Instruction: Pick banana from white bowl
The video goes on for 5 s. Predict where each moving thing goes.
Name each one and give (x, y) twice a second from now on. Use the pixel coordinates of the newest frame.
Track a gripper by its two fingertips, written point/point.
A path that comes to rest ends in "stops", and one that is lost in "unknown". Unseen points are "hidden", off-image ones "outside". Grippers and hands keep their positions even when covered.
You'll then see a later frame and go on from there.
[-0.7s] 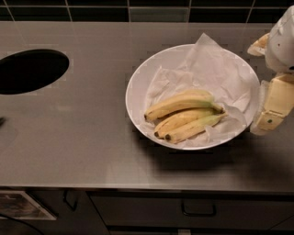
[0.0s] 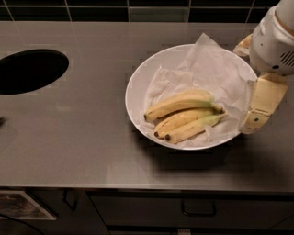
yellow banana: (181, 104) (181, 104) (181, 104) (181, 104) (181, 104) (181, 104) (181, 104) (182, 107) (184, 107) (189, 104) (201, 100)
robot gripper: (235, 52)/(243, 131) (218, 60)/(227, 126) (202, 68)/(210, 120) (191, 79)/(198, 115) (182, 83)/(190, 116) (180, 87)/(187, 117) (180, 91)/(186, 118) (180, 95)/(184, 112) (182, 93)/(186, 107) (188, 89)/(192, 104) (197, 83)/(201, 101)

